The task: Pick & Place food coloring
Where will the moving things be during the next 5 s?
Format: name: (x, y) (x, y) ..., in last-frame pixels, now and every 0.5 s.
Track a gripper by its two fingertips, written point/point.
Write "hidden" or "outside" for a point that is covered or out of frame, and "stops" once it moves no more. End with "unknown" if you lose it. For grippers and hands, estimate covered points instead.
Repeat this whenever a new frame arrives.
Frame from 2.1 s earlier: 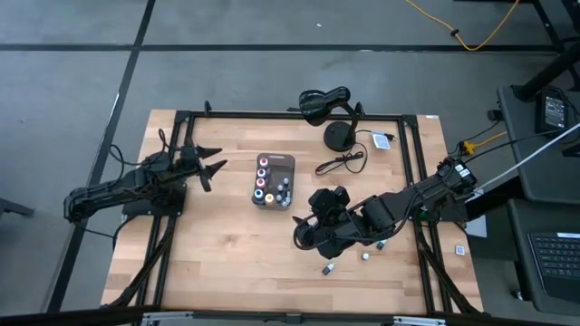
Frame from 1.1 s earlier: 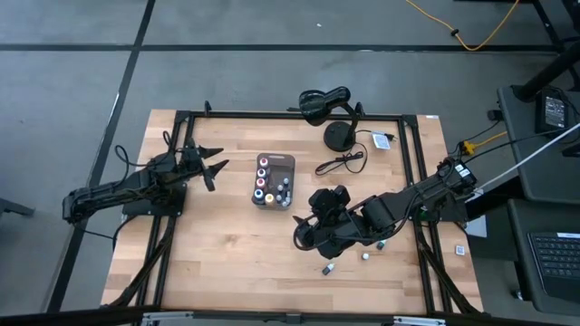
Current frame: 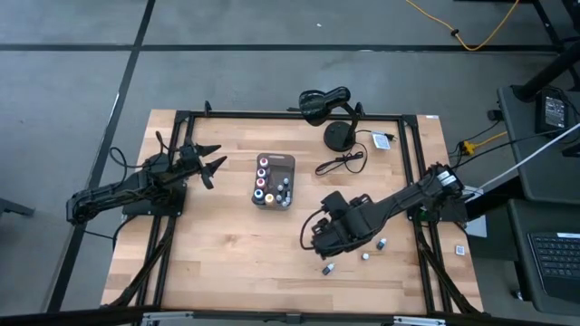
robot's right gripper: (329, 218)/(347, 206) (352, 211)/(365, 196) (346, 206)/(357, 191) (341, 205)/(346, 188) (338, 211)/(339, 193) (340, 214)/(343, 197) (339, 211)/(341, 197) (338, 208)/(339, 203) (338, 207)/(339, 204) (336, 205)/(336, 202) (323, 192)/(324, 189)

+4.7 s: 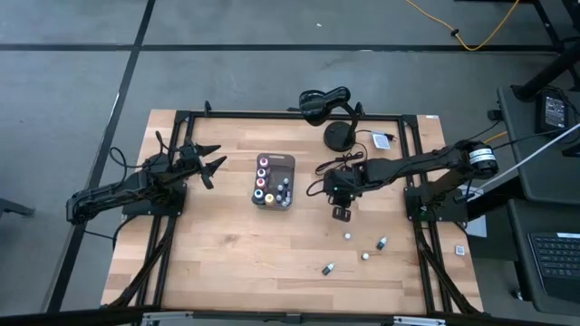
robot's right gripper: (333, 201)/(333, 199) (316, 183)/(317, 181) (292, 167)/(293, 164) (289, 171)/(289, 169) (286, 172)/(286, 170) (285, 168)/(285, 166) (286, 170)/(286, 167) (284, 168)/(284, 161) (289, 178)/(288, 167) (314, 213)/(314, 195) (342, 235)/(343, 218)

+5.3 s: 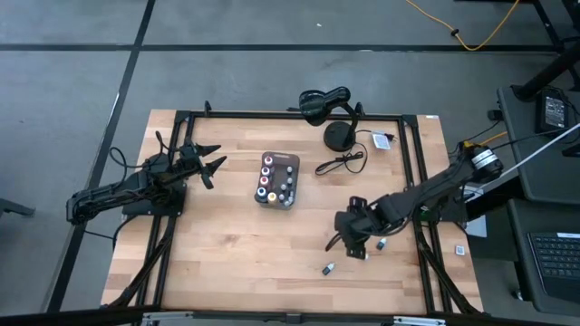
robot's right gripper: (343, 240)/(344, 223) (344, 243)/(345, 227) (344, 243)/(345, 230) (346, 240)/(346, 236) (334, 230)/(334, 227) (303, 187)/(303, 183) (287, 166)/(287, 163) (284, 170)/(284, 167) (281, 175)/(281, 172) stops

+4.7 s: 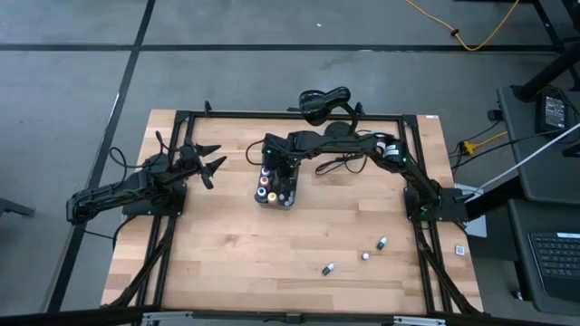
robot's right gripper: (280, 173)/(280, 171) (279, 174)/(279, 171) (282, 173)/(282, 164) (291, 190)/(290, 178) (319, 230)/(318, 210) (345, 250)/(352, 232) (359, 257)/(369, 243) (358, 262)/(368, 250) (360, 261)/(368, 251) (363, 257)/(366, 254) (354, 247)/(355, 243)

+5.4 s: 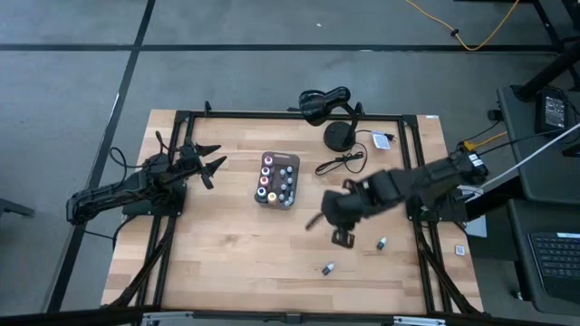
robot's right gripper: (334, 222)/(334, 218) (306, 187)/(307, 184) (292, 182)/(293, 179) (286, 181)/(286, 179) (284, 179)/(284, 176) (284, 182)/(284, 179) (286, 185)/(285, 176) (283, 181)/(283, 171) (289, 209)/(293, 197) (300, 240)/(311, 223) (326, 250)/(342, 243)

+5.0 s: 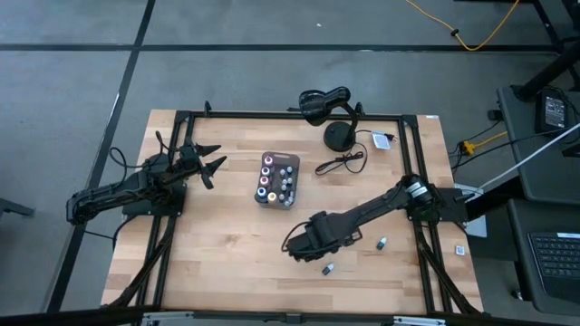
robot's right gripper: (326, 250)/(342, 243) (350, 244)/(368, 245) (372, 233)/(389, 238) (378, 238)/(395, 243) (376, 241)/(392, 246) (376, 238)/(392, 245) (371, 234)/(385, 242) (374, 234)/(389, 239) (363, 225)/(375, 226) (375, 227)/(385, 220) (375, 229)/(385, 219)

